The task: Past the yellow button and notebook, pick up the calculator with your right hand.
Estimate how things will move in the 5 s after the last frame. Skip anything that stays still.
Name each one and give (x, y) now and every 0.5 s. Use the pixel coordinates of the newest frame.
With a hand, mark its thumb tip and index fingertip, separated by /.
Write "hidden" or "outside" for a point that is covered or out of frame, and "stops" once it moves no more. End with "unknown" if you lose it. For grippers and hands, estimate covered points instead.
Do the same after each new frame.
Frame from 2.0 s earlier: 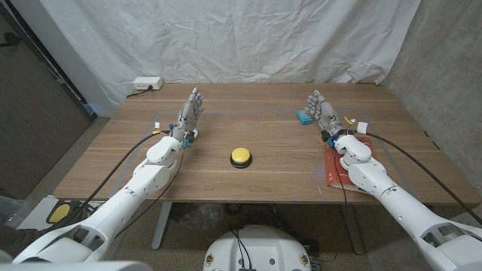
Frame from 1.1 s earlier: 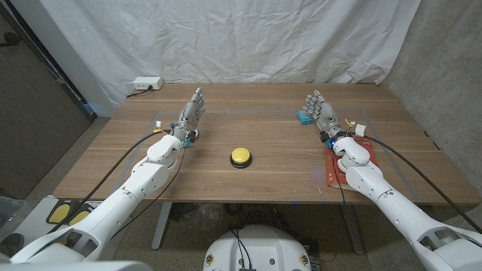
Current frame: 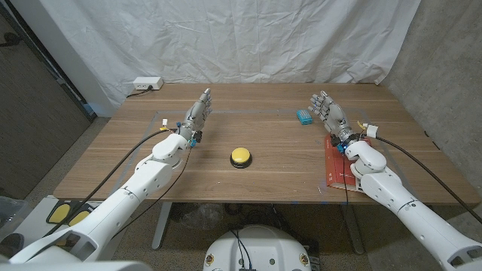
right robot hand: (323, 103)/(322, 92) (326, 105)/(325, 94) (327, 106)/(327, 94) (328, 109)/(327, 97) (331, 115)/(329, 103) (336, 119)/(334, 107) (342, 124)/(339, 111) (348, 127)/(345, 115) (354, 132)/(350, 118) (360, 136)/(354, 122) (366, 140)/(357, 124)

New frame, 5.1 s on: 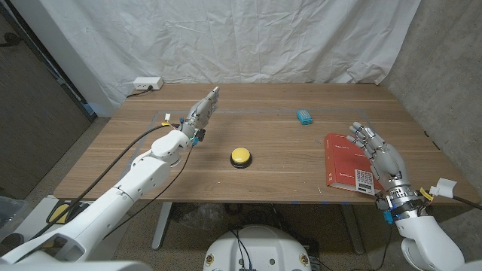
left robot hand: (213, 95)/(218, 87) (214, 93)/(218, 86) (214, 92)/(218, 84) (215, 91)/(219, 84) (216, 91)/(220, 84) (217, 91)/(221, 83) (217, 90)/(221, 83) (217, 90)/(222, 83) stops
right robot hand: (367, 141)/(357, 125) (370, 145)/(359, 127) (370, 150)/(359, 132) (371, 156)/(361, 138) (371, 157)/(365, 144) (369, 159)/(368, 149) (365, 161)/(367, 152) (362, 163)/(366, 153) (360, 166)/(367, 155) (358, 169)/(367, 157) (359, 172)/(370, 159)

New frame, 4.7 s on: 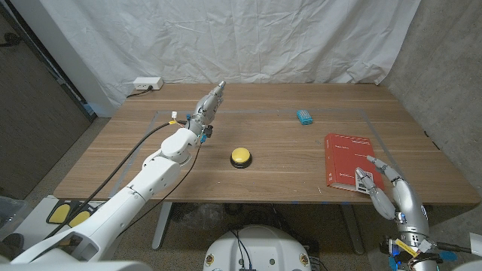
left robot hand: (218, 90)/(224, 82) (220, 88)/(226, 80) (222, 86)/(227, 78) (220, 86)/(225, 77) (220, 85)/(226, 77) (220, 84)/(226, 75) (222, 82)/(228, 74) (224, 80)/(230, 71) (223, 78)/(229, 70) stops
right robot hand: (357, 169)/(368, 157) (360, 174)/(372, 161) (362, 179)/(374, 164) (356, 181)/(368, 165) (354, 184)/(366, 168) (353, 187)/(365, 170) (354, 191)/(367, 173) (354, 194)/(365, 174) (352, 194)/(362, 175) stops

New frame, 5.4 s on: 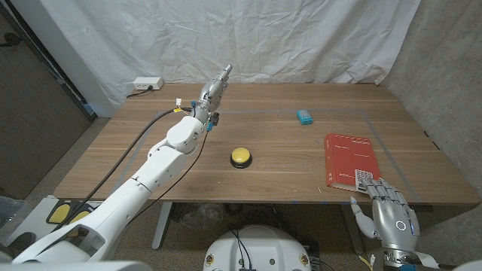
right robot hand: (352, 197)/(361, 179) (354, 197)/(360, 178) (355, 197)/(360, 179) (355, 196)/(363, 180) (357, 196)/(365, 180) (359, 196)/(366, 180) (359, 196)/(368, 181) (360, 194)/(368, 181) stops

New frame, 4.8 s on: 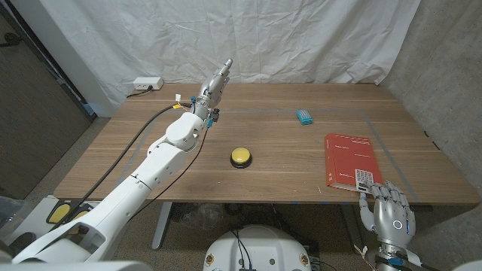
small white calculator: (364, 181) (365, 181) (366, 181) (369, 181) (370, 180) (371, 179) (371, 176) (371, 174) (372, 169) (374, 166) (374, 163)
right robot hand: (362, 193)/(368, 183) (363, 192)/(366, 184) (364, 190)/(365, 183) (365, 188)/(368, 182) (365, 184)/(369, 180) (365, 181)/(370, 176) (366, 177)/(371, 173) (367, 173)/(372, 169) (368, 169)/(373, 165) (371, 165)/(375, 161) (372, 163)/(377, 159)

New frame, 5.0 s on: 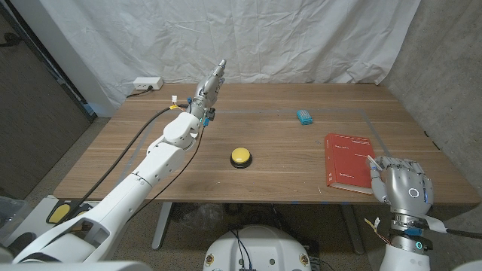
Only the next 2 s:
small white calculator: (374, 163) (370, 160) (367, 155) (368, 148) (371, 145)
right robot hand: (372, 163)/(377, 159) (370, 161)/(373, 154) (368, 156)/(371, 148) (371, 150)/(374, 141) (375, 148)/(377, 138)

